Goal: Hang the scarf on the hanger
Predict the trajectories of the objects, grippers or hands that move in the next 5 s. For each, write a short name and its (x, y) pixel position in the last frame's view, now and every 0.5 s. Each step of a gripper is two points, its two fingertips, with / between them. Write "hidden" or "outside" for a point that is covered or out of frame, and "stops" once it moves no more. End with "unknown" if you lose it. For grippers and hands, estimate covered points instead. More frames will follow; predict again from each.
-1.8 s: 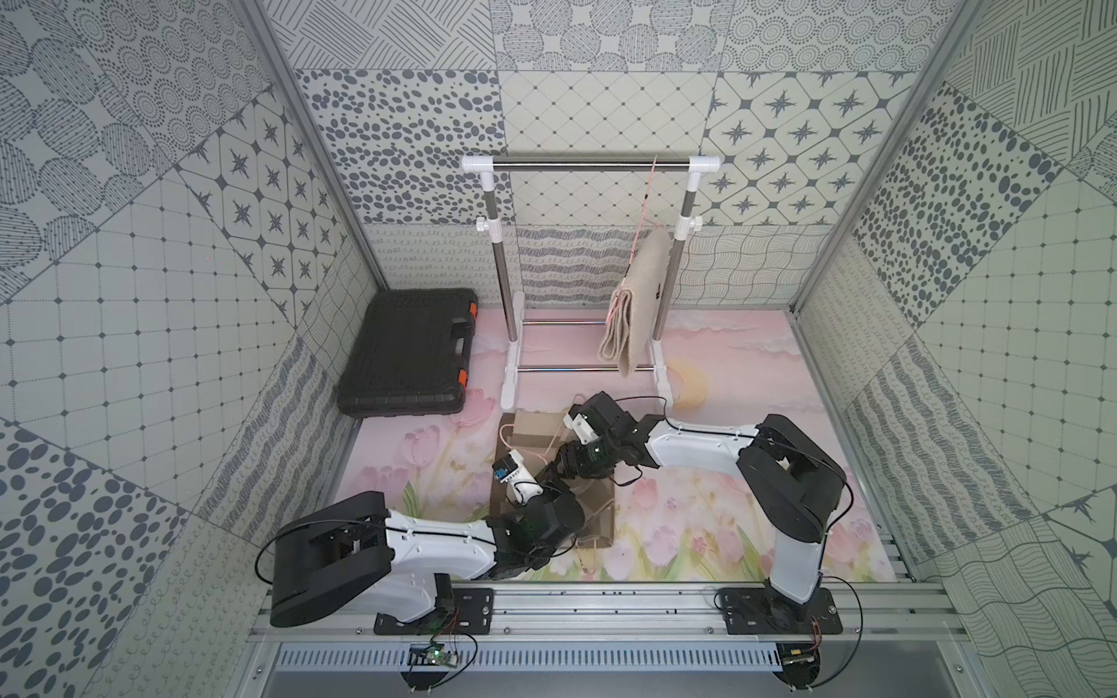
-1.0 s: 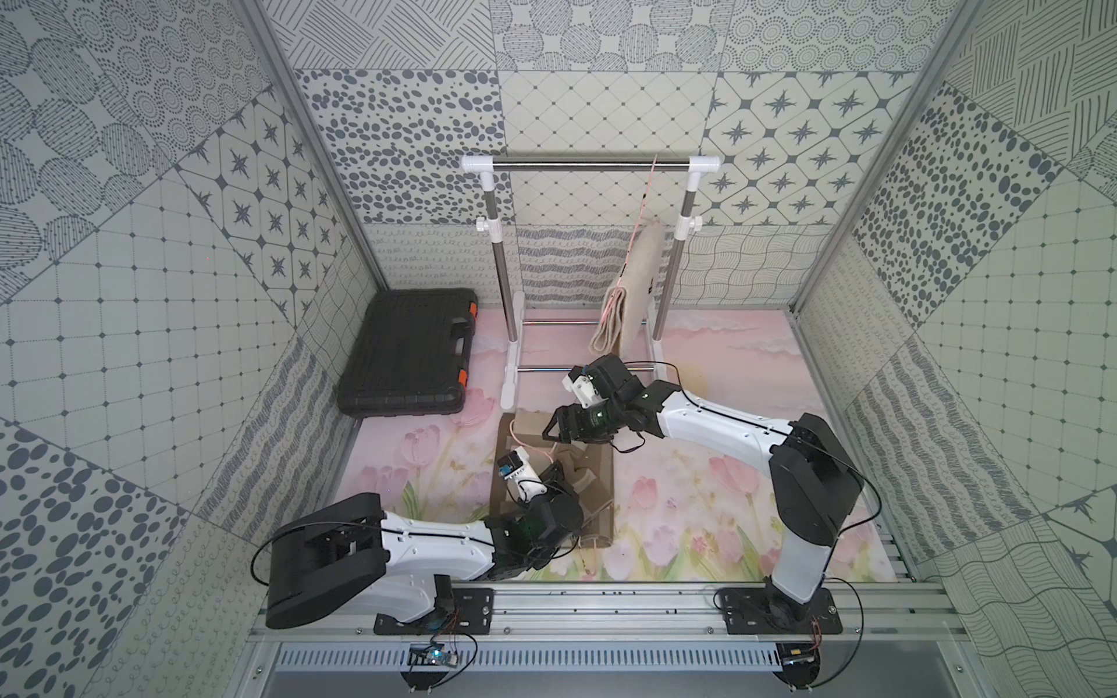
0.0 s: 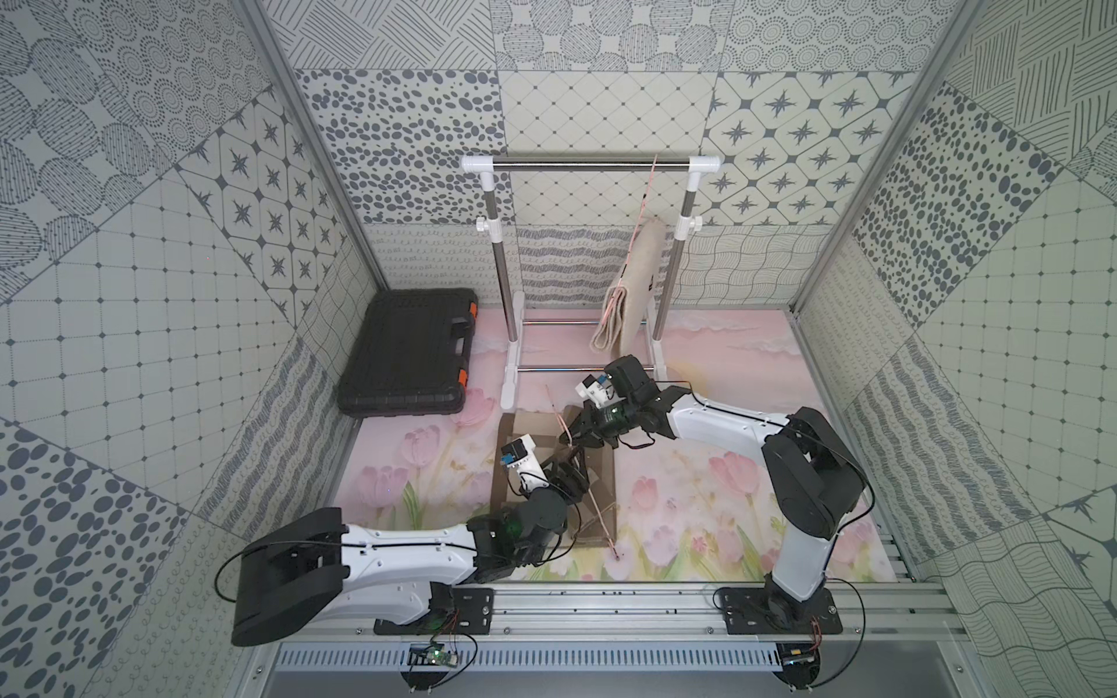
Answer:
pink hanger: (586, 471) (596, 466) (601, 464) (603, 464) (602, 464) (597, 463) (595, 462) (597, 461) (609, 459) stops
robot's left gripper: (556, 456)/(581, 447) (542, 452)/(569, 442) (553, 470)/(584, 457) (570, 468)/(573, 467) (531, 468)/(533, 467) (491, 476)/(512, 461) (523, 454)/(537, 445) (538, 468)/(553, 459) (497, 464)/(508, 456) (553, 456)/(562, 451) (500, 467)/(508, 461)
robot's right gripper: (561, 439)/(563, 440) (579, 433)/(580, 434) (586, 427)/(587, 428) (587, 428)/(588, 429) (586, 427)/(587, 428) (590, 435)/(591, 436) (590, 436)/(591, 437) (596, 435)/(597, 436) (609, 431)/(610, 432) stops

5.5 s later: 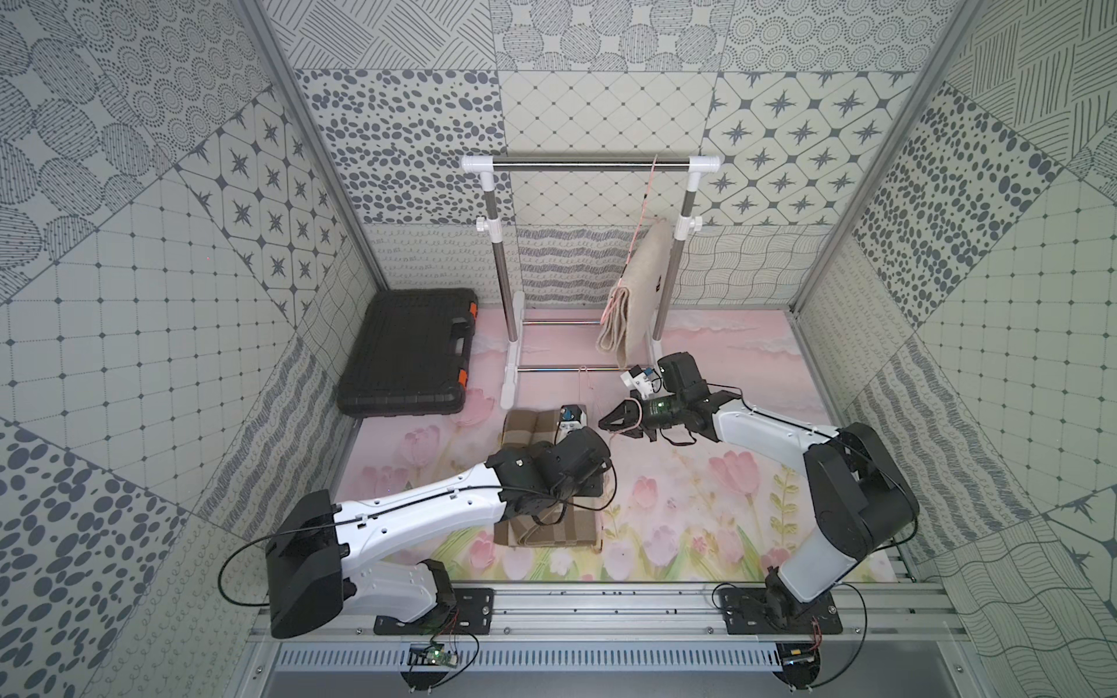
brown plaid scarf: (546, 476) (546, 476) (546, 476) (543, 475) (521, 478) (513, 466) (513, 418) (521, 416) (519, 416) (527, 412) (542, 383)
pink hanger: (606, 454) (606, 454) (607, 454) (597, 448) (553, 432) (520, 385) (522, 322) (525, 314) (522, 315) (525, 305) (535, 278)
robot's left gripper: (583, 467)/(600, 467) (603, 474)/(628, 477) (613, 461)/(615, 461) (602, 455)/(605, 455) (556, 437)/(559, 437) (514, 407)/(517, 407) (519, 353)/(522, 353) (517, 353)/(521, 353) (517, 353)/(520, 353) (525, 339)/(528, 339) (542, 305)/(545, 305)
robot's right gripper: (600, 424)/(601, 426) (600, 428)/(601, 429) (601, 428)/(602, 429) (593, 416)/(614, 433) (609, 404)/(629, 420) (614, 399)/(634, 417) (611, 395)/(629, 410) (560, 393)/(560, 413) (540, 391)/(533, 405) (591, 381)/(586, 403) (640, 363)/(641, 377)

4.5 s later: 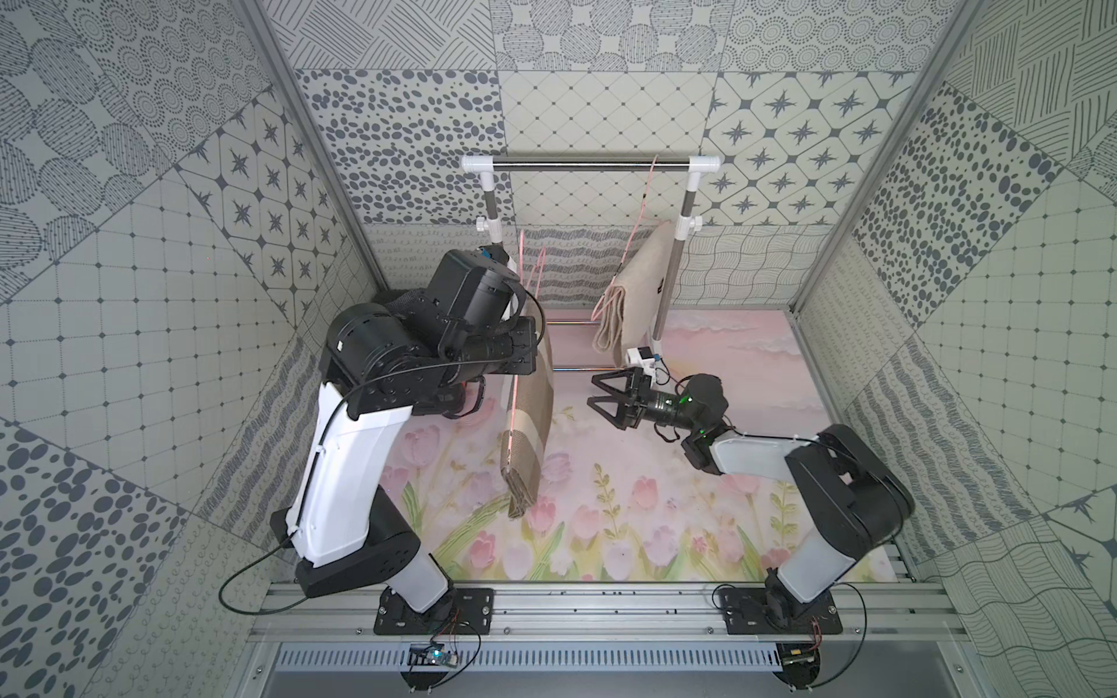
brown plaid scarf: (527, 412) (542, 383) (545, 339) (539, 305) (543, 292) (550, 308) (545, 315) (548, 321) (541, 321) (530, 320) (544, 321)
pink hanger: (525, 305) (535, 278) (535, 243) (536, 218) (538, 208) (540, 219) (538, 224) stops
robot's left gripper: (525, 339)/(528, 339) (542, 305)/(545, 305) (539, 260)/(541, 260) (548, 230)/(550, 229) (549, 227)/(550, 226) (548, 243)/(550, 243) (523, 259)/(559, 246) (484, 316)/(526, 305) (455, 430)/(498, 423) (452, 439)/(492, 432) (454, 417)/(494, 411)
robot's right gripper: (591, 381)/(587, 403) (640, 363)/(641, 377) (644, 332)/(649, 350) (635, 314)/(642, 334) (631, 307)/(637, 327) (627, 316)/(633, 337) (631, 315)/(640, 335) (668, 334)/(697, 345) (719, 382)/(763, 390) (742, 397)/(783, 411) (723, 398)/(764, 405)

